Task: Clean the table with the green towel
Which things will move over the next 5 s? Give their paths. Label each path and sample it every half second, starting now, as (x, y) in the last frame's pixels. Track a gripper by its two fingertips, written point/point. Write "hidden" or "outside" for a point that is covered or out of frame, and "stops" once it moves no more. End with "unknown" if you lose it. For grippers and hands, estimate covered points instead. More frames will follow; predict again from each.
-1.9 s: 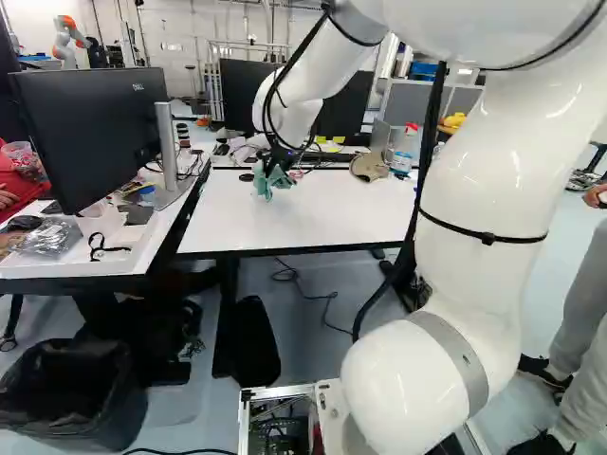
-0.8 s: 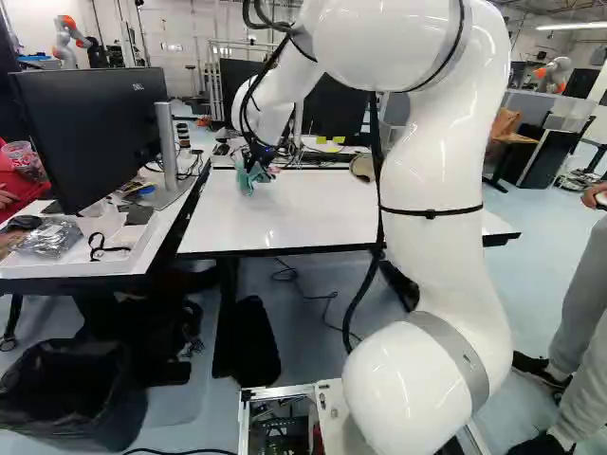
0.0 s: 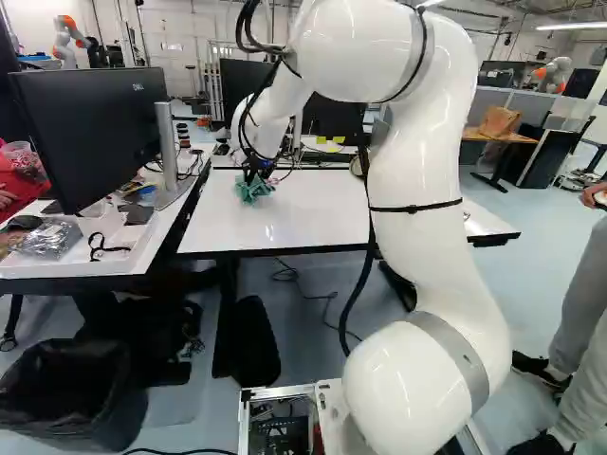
green towel: (253, 189) (252, 190) (247, 193) (239, 196) (228, 196) (226, 193) (239, 193) (251, 193) (251, 196) (238, 198) (225, 197)
robot's right gripper: (250, 188)/(256, 187) (250, 192)/(257, 191) (249, 193)/(256, 192) (237, 197)/(244, 196) (223, 198)/(231, 197) (225, 194)/(232, 193) (238, 194)/(245, 193) (252, 194)/(258, 193) (249, 199)/(256, 198) (235, 201)/(243, 200) (222, 199)/(230, 198)

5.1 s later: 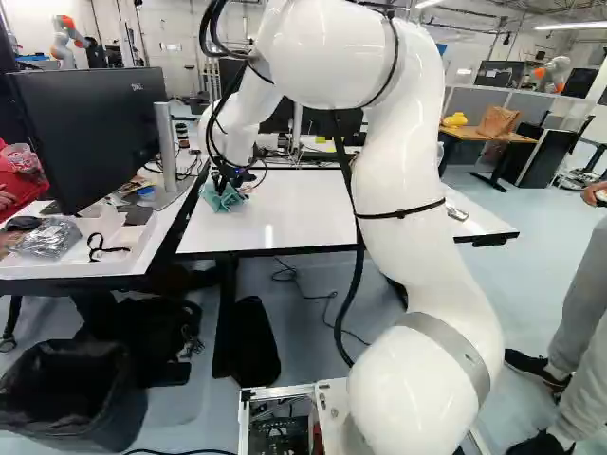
green towel: (222, 196) (230, 191) (244, 191) (257, 191) (259, 193) (262, 195) (272, 189) (285, 187) (291, 187) (287, 184) (275, 179)
robot's right gripper: (221, 198)/(229, 197) (228, 193)/(235, 192) (242, 193)/(248, 192) (255, 193)/(261, 193) (259, 199)/(266, 198) (259, 194)/(266, 194) (267, 185)/(274, 185) (280, 186)/(287, 186) (287, 186)/(294, 186) (285, 183)/(292, 183) (272, 173)/(279, 173)

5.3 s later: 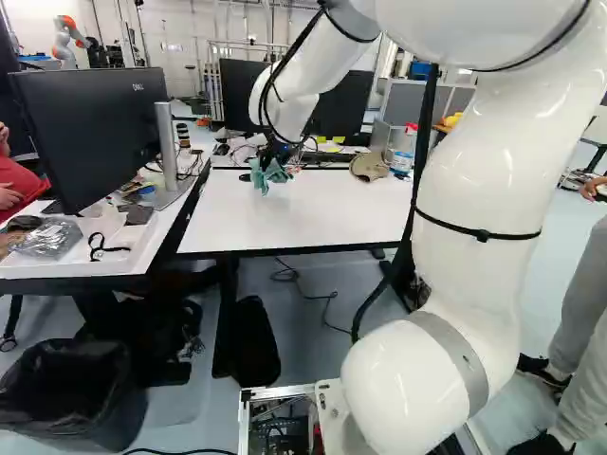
green towel: (267, 175) (267, 182) (269, 189) (279, 194) (282, 196) (283, 207) (284, 217) (285, 223) stops
robot's right gripper: (264, 174)/(272, 173) (261, 180)/(268, 179) (265, 186)/(273, 186) (276, 191)/(285, 191) (277, 192)/(285, 191) (263, 190)/(301, 187) (266, 189)/(306, 187) (282, 185)/(321, 185) (297, 182)/(335, 184) (311, 182)/(350, 185) (316, 182)/(354, 186)

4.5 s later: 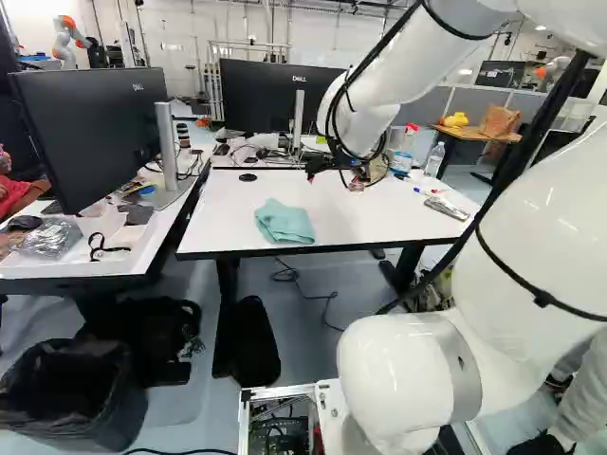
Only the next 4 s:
robot's right gripper: (311, 182)/(350, 185) (316, 182)/(354, 186) (316, 184)/(354, 187) (315, 187)/(353, 190) (314, 192)/(353, 194) (313, 199)/(352, 200) (312, 203)/(352, 204) stops

